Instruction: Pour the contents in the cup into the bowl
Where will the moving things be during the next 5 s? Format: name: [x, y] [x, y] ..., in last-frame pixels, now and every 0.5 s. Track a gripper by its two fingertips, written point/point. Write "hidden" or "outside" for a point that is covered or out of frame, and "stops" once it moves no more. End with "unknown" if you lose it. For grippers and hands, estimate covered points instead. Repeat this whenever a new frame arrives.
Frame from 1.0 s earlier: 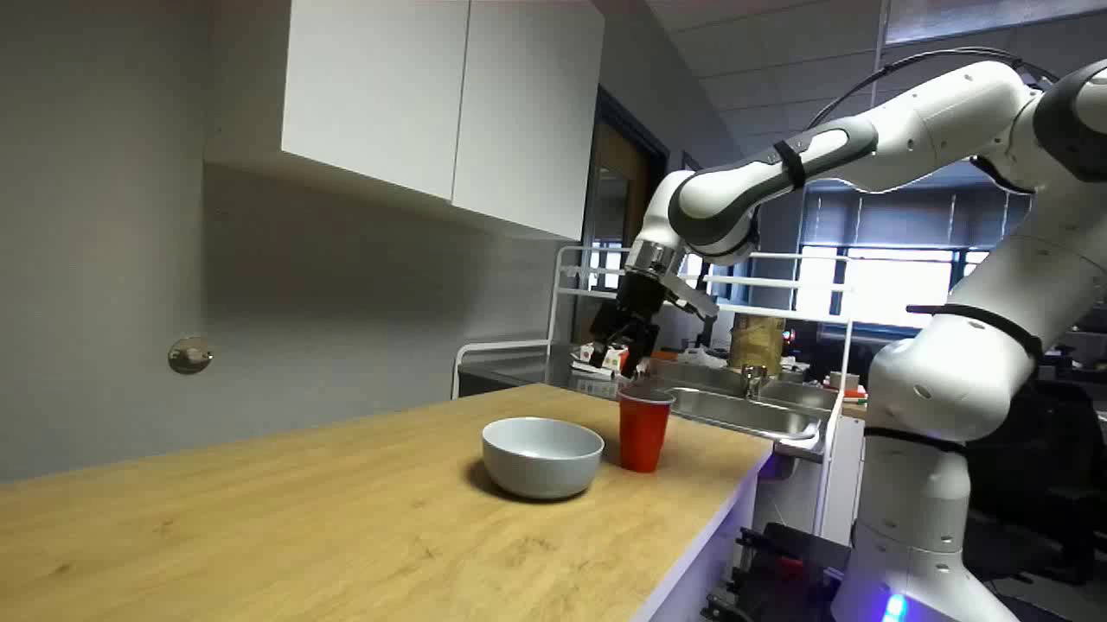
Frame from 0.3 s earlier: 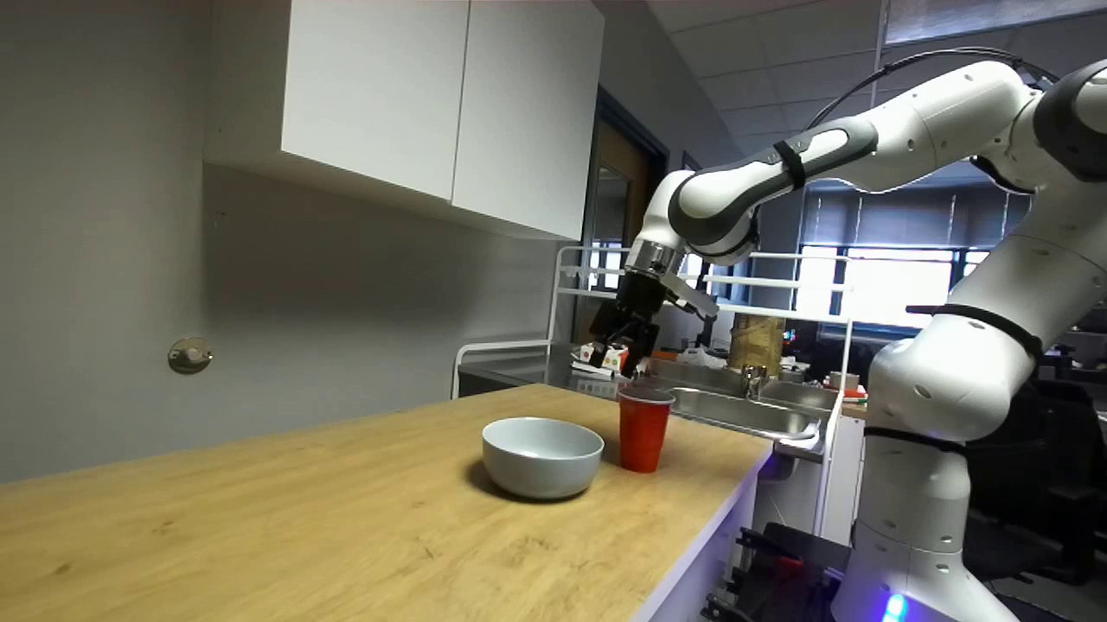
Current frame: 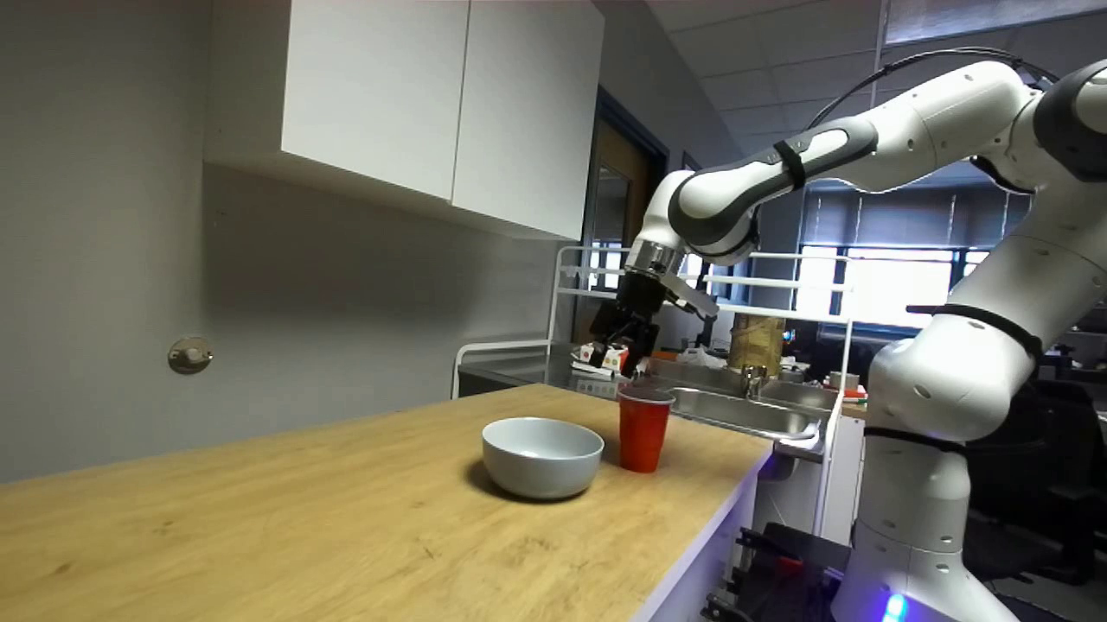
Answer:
red plastic cup: [643, 427] [643, 427] [643, 427] [643, 427] [643, 427] [644, 426] [644, 425] [645, 424] [635, 415] [610, 396] [584, 376]
gripper: [625, 375]/[596, 367] [625, 375]/[596, 367] [633, 379]/[604, 371] [650, 382]/[617, 374] [688, 394]/[653, 387] [692, 386]/[660, 380] [680, 397]/[648, 395] [668, 415]/[650, 416] [655, 415]/[654, 415] [626, 395]/[625, 396] [595, 367]/[594, 367]

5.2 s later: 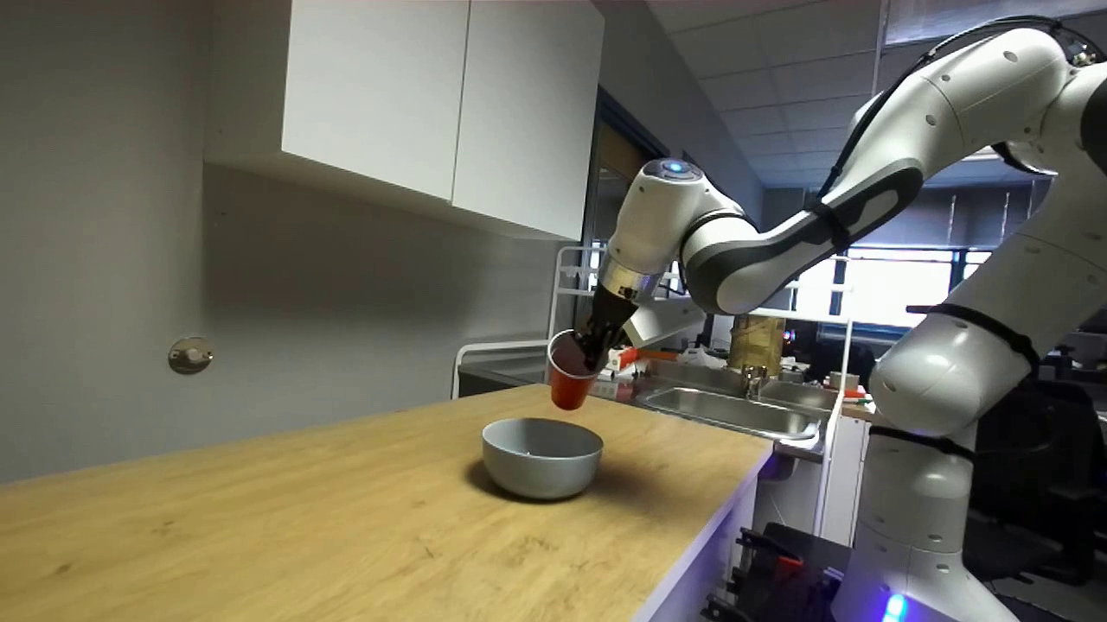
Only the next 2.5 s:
red plastic cup: [574, 368] [574, 363] [571, 346] [566, 336] [561, 326] [557, 316]
gripper: [590, 362]/[589, 363] [586, 358]/[585, 358] [582, 332]/[581, 332] [584, 320]/[583, 321] [579, 311]/[577, 311] [573, 302]/[572, 302]

